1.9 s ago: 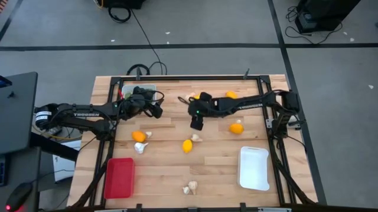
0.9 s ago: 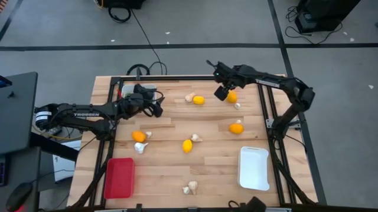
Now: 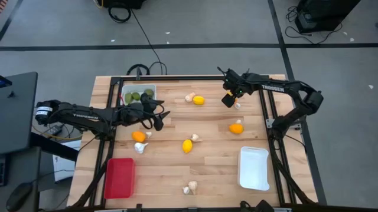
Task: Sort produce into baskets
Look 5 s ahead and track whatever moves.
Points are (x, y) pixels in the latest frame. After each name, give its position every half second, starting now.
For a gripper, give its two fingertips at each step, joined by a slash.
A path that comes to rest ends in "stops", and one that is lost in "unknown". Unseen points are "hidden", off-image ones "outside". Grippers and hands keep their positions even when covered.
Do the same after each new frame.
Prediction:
orange citrus fruit: (232, 97) (232, 97) (218, 103) (204, 109) (190, 115) (190, 115) (176, 126) (154, 145) (133, 159) (124, 165) (126, 167)
robot's left gripper: (165, 102)/(170, 111) (164, 103)/(169, 113) (165, 106)/(170, 115) (176, 112)/(179, 120) (184, 110)/(187, 120) (190, 109)/(193, 118) (180, 108)/(183, 117) (158, 134)/(159, 142) (131, 157)/(133, 165) (123, 159)/(127, 169) (128, 144)/(134, 155)
robot's right gripper: (229, 99)/(236, 92) (228, 101)/(234, 95) (210, 105)/(214, 99) (189, 118)/(191, 108) (188, 120)/(191, 110) (188, 120)/(190, 111) (190, 120)/(194, 108) (195, 107)/(200, 97) (196, 109)/(199, 98) (195, 107)/(198, 96) (198, 104)/(202, 93)

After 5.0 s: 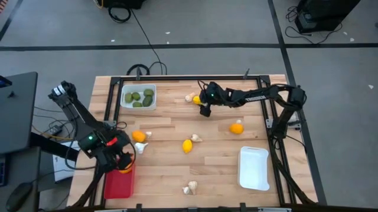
yellow lemon: (198, 100) (199, 99) (197, 101) (186, 116) (181, 127) (180, 131) (179, 134) (174, 135) hidden hidden hidden
robot's left gripper: (128, 144)/(134, 155) (134, 135)/(140, 145) (142, 135)/(147, 145) (149, 131)/(157, 140) (164, 128)/(171, 138) (173, 124)/(178, 134) (180, 130)/(183, 140) (178, 132)/(180, 139) (147, 142)/(149, 149) (125, 162)/(128, 170) (121, 166)/(123, 175)
robot's right gripper: (198, 104)/(202, 93) (196, 103)/(199, 95) (195, 105)/(196, 100) (184, 122)/(184, 115) (180, 132)/(180, 124) (179, 135)/(179, 128) (179, 138)/(179, 130) (179, 143)/(179, 134) (181, 138)/(182, 130) (181, 132)/(182, 123) (181, 132)/(182, 124)

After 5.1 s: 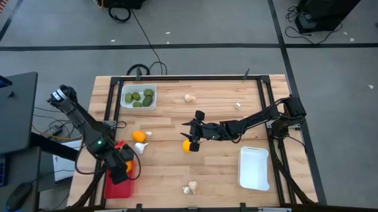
orange citrus fruit: (139, 136) (139, 136) (139, 136) (139, 136) hidden hidden hidden hidden hidden hidden (121, 175)
robot's left gripper: (121, 166)/(123, 175) (121, 163)/(124, 175) (131, 137)/(137, 149) (132, 126)/(140, 136) (135, 127)/(140, 138) (142, 129)/(141, 141) (139, 132)/(138, 143) (137, 130)/(138, 139) (136, 134)/(137, 144) (121, 161)/(124, 171) (118, 167)/(123, 180)
robot's right gripper: (181, 132)/(182, 124) (180, 132)/(182, 124) (180, 130)/(183, 122) (181, 132)/(183, 124) (182, 133)/(184, 125) (183, 133)/(185, 126) (184, 134)/(186, 126) (184, 135)/(186, 127) (184, 144)/(184, 136) (182, 150)/(182, 141) (184, 148)/(183, 139)

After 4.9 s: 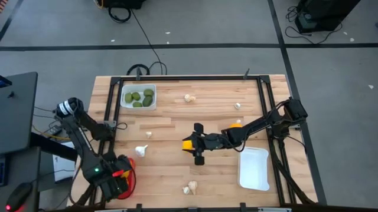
yellow lemon: (187, 146) (187, 146) (186, 146) (185, 146) (183, 146) (179, 150) (176, 153) hidden hidden (122, 180) hidden
robot's left gripper: (120, 168)/(124, 179) (121, 159)/(127, 173) (134, 148)/(141, 161) (146, 145)/(153, 159) (159, 143)/(165, 158) (171, 142)/(175, 157) (174, 146)/(177, 158) (170, 147)/(172, 155) (144, 154)/(146, 162) (120, 175)/(123, 184) (121, 173)/(124, 180)
robot's right gripper: (182, 149)/(183, 140) (188, 150)/(186, 138) (190, 153)/(186, 141) (190, 151)/(185, 141) (187, 149)/(185, 143) (179, 155)/(177, 148) (177, 158)/(175, 150) (178, 158)/(176, 147) (194, 146)/(195, 135) (202, 142)/(205, 131) (214, 139)/(217, 128)

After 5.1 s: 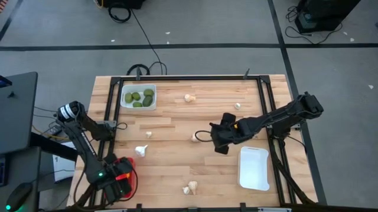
orange citrus fruit: (236, 128) hidden (236, 128) (236, 128) hidden (204, 133) (195, 131) (192, 130) (187, 127) (168, 140) (145, 156)
robot's left gripper: (122, 171)/(125, 179) (125, 169)/(131, 182) (139, 159)/(145, 173) (159, 148)/(163, 163) (184, 139)/(186, 154) (188, 128)/(193, 141) (191, 121)/(196, 134) (192, 122)/(196, 136) (191, 123)/(194, 133) (166, 131)/(169, 141) (136, 159)/(140, 169)
robot's right gripper: (216, 138)/(219, 127) (231, 132)/(232, 122) (238, 134)/(239, 123) (236, 135)/(237, 126) (223, 140)/(223, 131) (197, 136)/(198, 126) (193, 136)/(194, 125) (190, 137)/(191, 126) (191, 137)/(193, 126) (198, 137)/(201, 127) (199, 139)/(201, 129)

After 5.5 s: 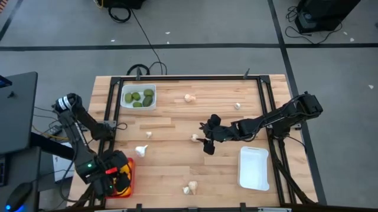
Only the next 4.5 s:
white garlic bulb: (141, 151) (141, 151) (141, 151) (141, 151) (141, 151) (141, 151) (142, 151) (152, 150) (169, 144) (180, 133)
robot's left gripper: (123, 166)/(128, 175) (123, 168)/(129, 177) (122, 168)/(129, 178) (124, 158)/(130, 167) (133, 148)/(139, 155) (137, 145)/(143, 154) (135, 146)/(141, 157) (147, 149)/(150, 155) (169, 142)/(172, 148) (178, 131)/(181, 137)
robot's right gripper: (197, 139)/(200, 129) (193, 141)/(195, 131) (194, 141)/(196, 130) (193, 138)/(195, 128) (193, 138)/(195, 128) (194, 141)/(197, 131) (197, 141)/(199, 132) (195, 141)/(198, 132) (194, 148)/(194, 137) (192, 144)/(193, 132)

